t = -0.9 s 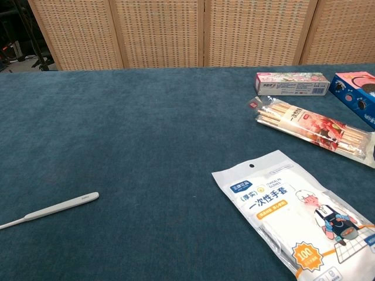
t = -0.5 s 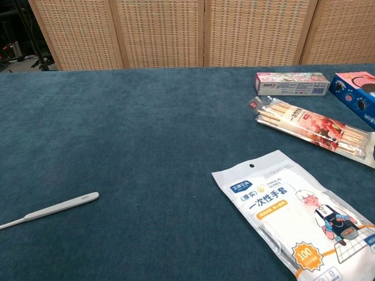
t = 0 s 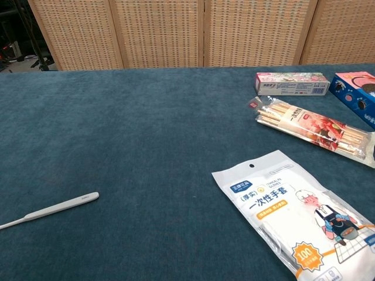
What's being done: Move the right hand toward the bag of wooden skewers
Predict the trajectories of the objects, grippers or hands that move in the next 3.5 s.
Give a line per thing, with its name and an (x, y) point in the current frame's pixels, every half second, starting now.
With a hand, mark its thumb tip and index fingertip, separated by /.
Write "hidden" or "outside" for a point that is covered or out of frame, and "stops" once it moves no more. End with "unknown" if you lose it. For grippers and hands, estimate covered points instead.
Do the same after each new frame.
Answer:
right robot hand: outside outside outside outside (364, 115)/(324, 92) (331, 123)/(300, 108) (332, 128)/(302, 112) (330, 133)/(300, 117)

